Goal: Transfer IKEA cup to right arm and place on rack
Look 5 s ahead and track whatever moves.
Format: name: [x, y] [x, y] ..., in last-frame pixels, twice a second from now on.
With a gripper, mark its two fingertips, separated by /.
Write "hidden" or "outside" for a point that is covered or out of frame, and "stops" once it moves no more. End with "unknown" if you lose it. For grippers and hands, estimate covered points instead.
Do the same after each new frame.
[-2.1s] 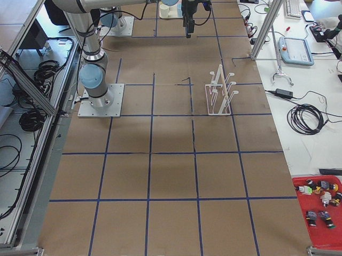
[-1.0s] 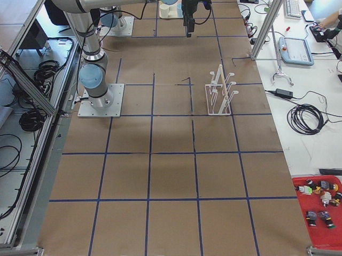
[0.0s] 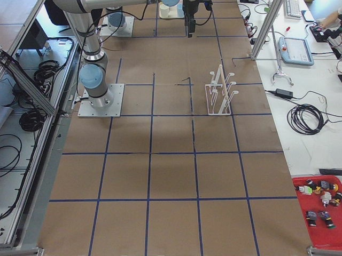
light blue cup: [181, 10] hidden hidden hidden hidden hidden [181, 3] hidden hidden hidden [211, 4]
robot's left gripper: outside outside outside/[182, 3] [182, 6]/[182, 12] [182, 8]/[182, 14] [182, 10]/[182, 13] [181, 7]/[181, 7] outside outside outside [209, 2]/[209, 2]
robot's right gripper: [187, 27]/[189, 37] [202, 25]/[204, 37] [214, 19]/[212, 32] [216, 20]/[212, 35] [215, 13]/[211, 30] [210, 13]/[205, 28] [209, 10]/[204, 26] stops

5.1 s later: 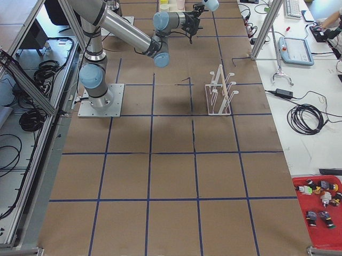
light blue cup: [211, 4] [207, 6] [203, 8] [202, 9] stops
robot's left gripper: [208, 2]/[208, 2] [201, 7]/[201, 7] [197, 10]/[197, 10] stops
robot's right gripper: [208, 12]/[203, 27] [208, 12]/[203, 27] [209, 10]/[203, 25] [208, 13]/[203, 27] [203, 14]/[197, 28] [200, 9]/[193, 23] [203, 8]/[196, 21] [207, 7]/[200, 21] [208, 7]/[202, 20] stops

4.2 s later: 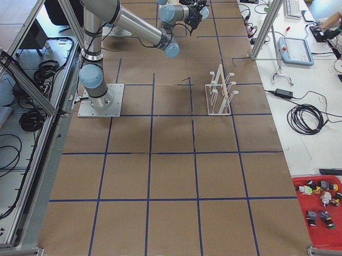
light blue cup: [203, 11] [203, 11] [203, 12] [205, 13] [210, 17] [216, 21] [222, 27] [229, 38] [233, 47] [236, 56] [236, 61]
robot's left gripper: [196, 11]/[196, 11] [196, 11]/[196, 11] [198, 10]/[195, 10] [200, 8]/[192, 8] [204, 1]/[196, 1] outside outside/[213, 1] outside/[201, 2] outside outside outside
robot's right gripper: [208, 7]/[202, 20] [208, 7]/[202, 19] [208, 8]/[203, 18] [208, 8]/[203, 18] [211, 10]/[206, 19] [222, 16]/[218, 27] [228, 23]/[226, 35] [234, 34]/[233, 46] [240, 45]/[241, 54] [244, 55]/[245, 63] [244, 58]/[246, 67]

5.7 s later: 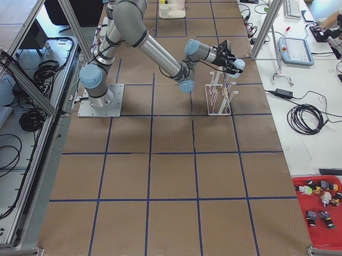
light blue cup: [236, 68] [231, 77] [230, 80] stops
cream white cup: [164, 11] [164, 11] [164, 10] hidden hidden hidden hidden hidden [219, 0] [214, 5] [208, 10]
robot's left gripper: outside/[167, 4] [167, 8]/[167, 14] [165, 9]/[165, 15] [164, 11]/[163, 13] [168, 1]/[168, 2] outside outside outside [209, 1]/[209, 1] [200, 11]/[200, 11] [197, 14]/[197, 14]
robot's right gripper: [242, 63]/[243, 72] [238, 66]/[239, 74] [237, 63]/[238, 74] [241, 50]/[242, 61] [235, 28]/[236, 42] [222, 14]/[222, 31] [214, 10]/[211, 27] [212, 6]/[208, 23] stops

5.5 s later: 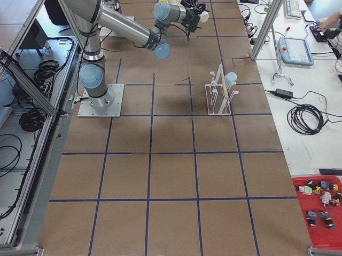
cream white cup: [203, 15] [203, 15] [203, 15] [203, 15] [203, 15] [203, 15] [203, 15] [206, 17] [208, 19] [220, 23] [232, 36]
robot's left gripper: [196, 14]/[196, 14] [196, 14]/[196, 14] [196, 14]/[196, 14] [196, 14]/[196, 14] [196, 14]/[196, 14] [196, 14]/[196, 14] [198, 14]/[194, 14] [201, 10]/[192, 10] [202, 0]/[196, 0] outside outside/[203, 0]
robot's right gripper: [208, 13]/[201, 27] [203, 12]/[194, 25] [204, 11]/[195, 23] [207, 10]/[198, 22] [208, 11]/[199, 22] [207, 12]/[201, 21] [207, 12]/[200, 21] [207, 12]/[201, 21] [214, 15]/[208, 25] [228, 18]/[224, 30] [237, 33]/[236, 45]

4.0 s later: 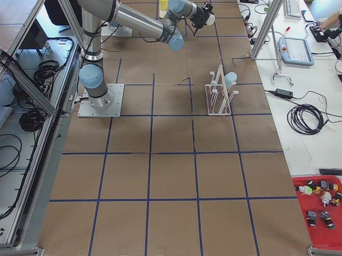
cream white cup: [208, 19] [222, 24] [233, 38] [242, 61] [243, 71] [243, 81] [239, 86] [235, 93] [234, 97] stops
robot's left gripper: outside outside outside/[203, 0] outside outside stops
robot's right gripper: [215, 16]/[209, 25] [229, 19]/[225, 31] [238, 34]/[237, 46] [244, 54]/[245, 65] [248, 70]/[250, 79] [244, 78]/[246, 86] [241, 82]/[243, 90] [240, 80]/[242, 92] [242, 74]/[244, 87] [239, 64]/[241, 77] [228, 55]/[230, 68]

